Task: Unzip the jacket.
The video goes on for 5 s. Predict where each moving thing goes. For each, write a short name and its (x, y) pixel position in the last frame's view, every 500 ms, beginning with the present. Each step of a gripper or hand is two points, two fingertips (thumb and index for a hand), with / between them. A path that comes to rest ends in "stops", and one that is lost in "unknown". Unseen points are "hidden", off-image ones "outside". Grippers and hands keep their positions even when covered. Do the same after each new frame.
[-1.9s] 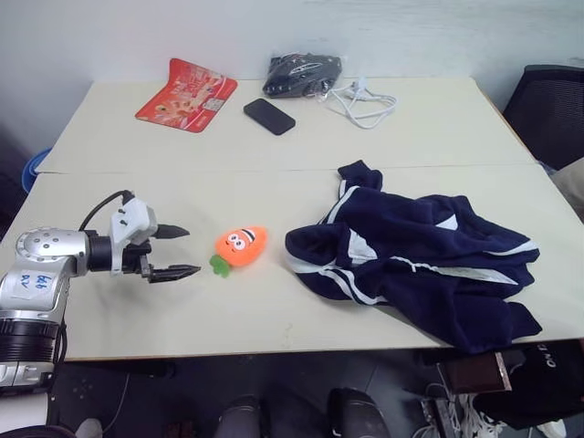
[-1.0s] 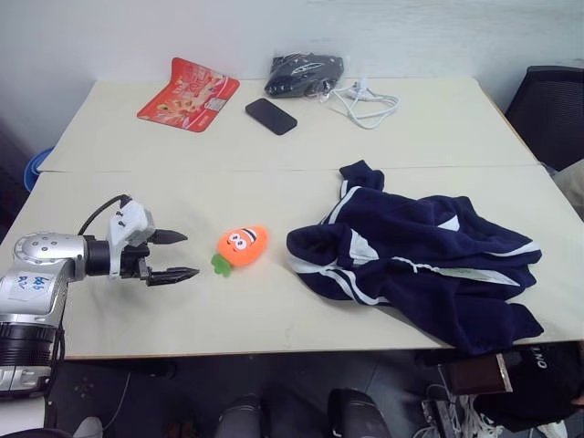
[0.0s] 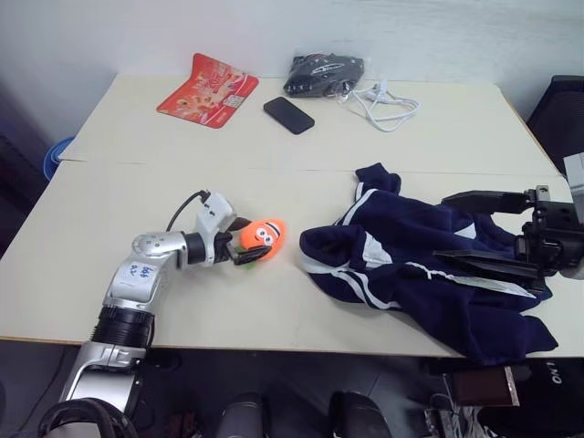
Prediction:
orange plush carrot toy: (260, 242) (252, 232) (118, 213) (77, 233) hidden (75, 221) (79, 219) (83, 216) (85, 214) (80, 216) (80, 216)
navy hooded jacket with white stripes: (430, 264) (427, 262) (420, 260) (421, 261) (424, 262) (426, 262) (429, 263) (431, 264) (432, 264) (422, 263) (336, 259)
left gripper: (255, 224)/(272, 247) (255, 227)/(265, 235) (117, 215)/(132, 215) (75, 245)/(109, 246) (177, 222)/(199, 251) (303, 224)/(299, 269) (333, 232)/(317, 273) (326, 236)/(317, 269) (317, 252)/(312, 265) (287, 249)/(286, 254) (206, 237)/(206, 243)
right gripper: (441, 201)/(432, 254) (425, 201)/(416, 254) (393, 201)/(386, 253) (378, 201)/(372, 252) (399, 211)/(388, 260) (455, 230)/(437, 278) (470, 228)/(452, 274) (460, 217)/(442, 266) (456, 218)/(439, 266) (452, 227)/(440, 278) (442, 241)/(433, 292)
human hand: outside outside outside (560, 409)/(568, 419) outside outside (575, 419)/(582, 426) outside outside (575, 417)/(582, 425) (567, 417)/(576, 427)

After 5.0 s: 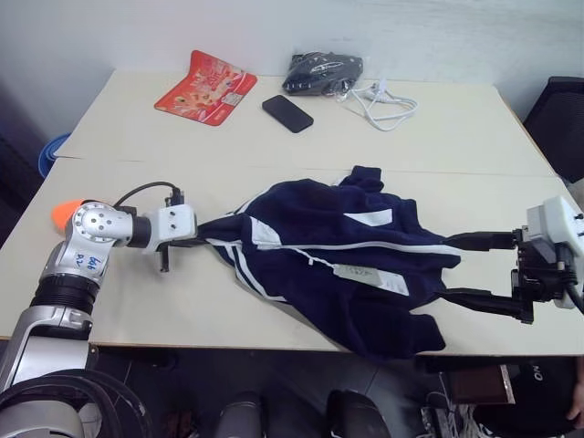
navy hooded jacket with white stripes: (336, 259) (334, 259) (336, 259) (335, 259) (329, 273) (322, 275) (323, 278) (319, 277) (319, 276) (315, 276) (314, 276)
left gripper: (206, 237)/(206, 243) (197, 250)/(200, 272) (250, 270)/(248, 294) (276, 285)/(275, 293) (261, 326)/(258, 333) (239, 312)/(235, 327) (228, 266)/(220, 298) (246, 241)/(241, 272) (252, 242)/(248, 270) (256, 242)/(254, 271) (258, 257)/(249, 277)
right gripper: (442, 241)/(433, 292) (444, 251)/(438, 299) (436, 267)/(433, 305) (426, 292)/(426, 299) (446, 323)/(448, 334) (438, 296)/(442, 318) (413, 242)/(417, 287) (349, 261)/(351, 304) (300, 276)/(291, 306) (283, 288)/(276, 304) (282, 295)/(279, 301)
human hand: (567, 417)/(576, 427) (569, 419)/(577, 429) outside outside outside outside outside outside outside (573, 407)/(580, 415) (573, 406)/(580, 415)

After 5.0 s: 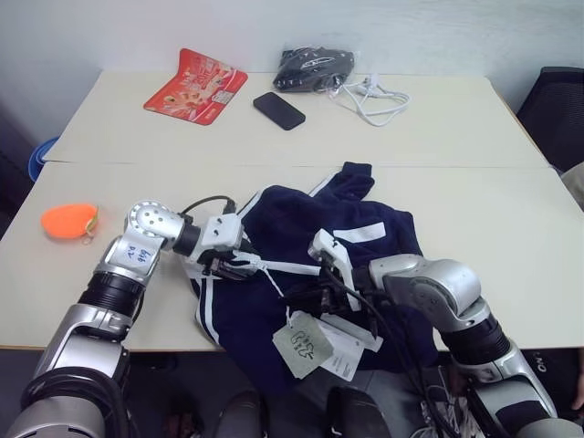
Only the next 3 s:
left gripper: (258, 257)/(249, 277) (258, 258)/(255, 266) (258, 259)/(255, 266) (257, 260)/(254, 266) (257, 260)/(254, 266) (233, 236)/(235, 256) (209, 213)/(217, 246)
right gripper: (282, 295)/(279, 301) (297, 276)/(297, 283) (326, 269)/(325, 275) (418, 255)/(418, 261) (491, 258)/(491, 261) (503, 238)/(497, 253) (515, 218)/(503, 244)
human hand: (573, 406)/(580, 415) (576, 406)/(582, 414) outside outside (573, 408)/(579, 417) (568, 403)/(575, 413) (563, 397)/(571, 410)

